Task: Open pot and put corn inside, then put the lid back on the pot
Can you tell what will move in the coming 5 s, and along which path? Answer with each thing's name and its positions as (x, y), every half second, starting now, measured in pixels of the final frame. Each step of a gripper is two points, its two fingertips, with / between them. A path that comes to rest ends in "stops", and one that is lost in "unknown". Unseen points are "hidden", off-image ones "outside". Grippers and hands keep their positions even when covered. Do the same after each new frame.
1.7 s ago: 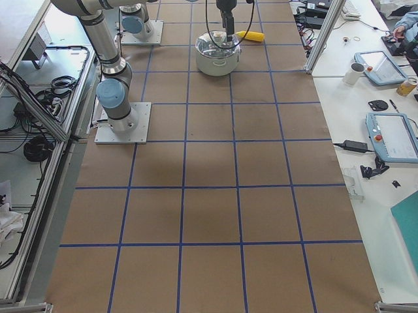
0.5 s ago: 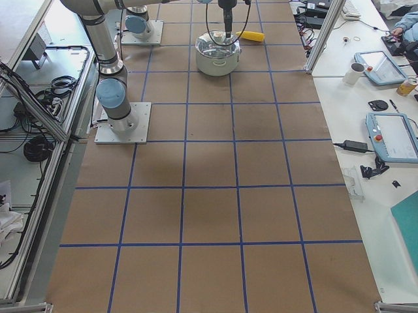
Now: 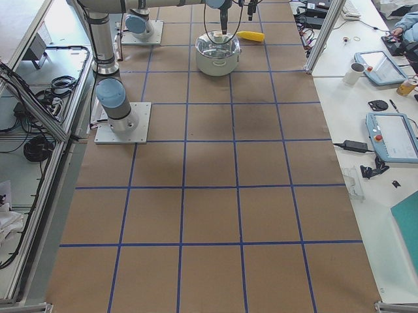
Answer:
glass pot lid: (217, 44) (217, 44) (217, 44) (218, 44) (219, 44) (226, 49) (235, 57) (238, 69) (240, 75) stops
yellow corn cob: (250, 36) (250, 36) (250, 36) (250, 34) (251, 28) (249, 16) (244, 4) (228, 13) (222, 23) (221, 34) (220, 43)
robot's left gripper: (252, 12)/(249, 19) (254, 24)/(251, 31) (254, 29)/(251, 36) (252, 32)/(251, 38) (252, 29)/(252, 32) (250, 18)/(250, 21) (244, 6)/(245, 8) (236, 13)/(237, 16) (223, 30)/(223, 33) (217, 38)/(218, 41) (220, 41)/(220, 45)
robot's right gripper: (225, 22)/(225, 34) (219, 26)/(218, 37) (217, 30)/(216, 40) (217, 35)/(217, 42) (218, 36)/(218, 42) (223, 35)/(224, 40) (233, 47)/(235, 53) (237, 61)/(241, 67) (238, 66)/(242, 72) (238, 67)/(242, 73) (239, 69)/(242, 76)

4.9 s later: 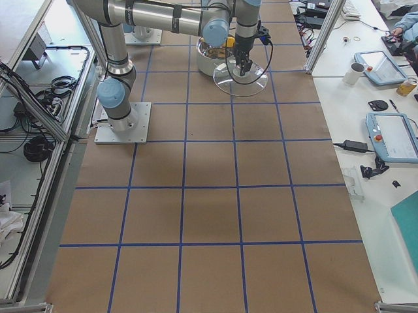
glass pot lid: (240, 78) (240, 79) (240, 80) (239, 78) (237, 69) (235, 59) (230, 50) (224, 44) (218, 38) stops
yellow corn cob: (220, 42) (219, 46) (219, 51) stops
robot's left gripper: (219, 41)/(220, 44) (220, 38)/(222, 45) (225, 30)/(226, 38) (236, 5)/(237, 14) outside outside stops
robot's right gripper: (238, 68)/(242, 75) (239, 71)/(242, 78) (238, 71)/(242, 78) (238, 70)/(242, 78) (237, 63)/(240, 70) (234, 49)/(235, 56) (231, 41)/(231, 48) (224, 35)/(223, 41) (219, 32)/(217, 38) stops

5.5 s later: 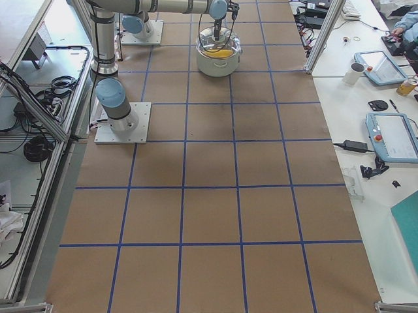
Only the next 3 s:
robot's right gripper: (218, 34)/(217, 40) (219, 33)/(217, 40) (220, 33)/(219, 41) (231, 36)/(232, 45) (232, 32)/(235, 45) (234, 26)/(237, 39) (233, 26)/(237, 39)

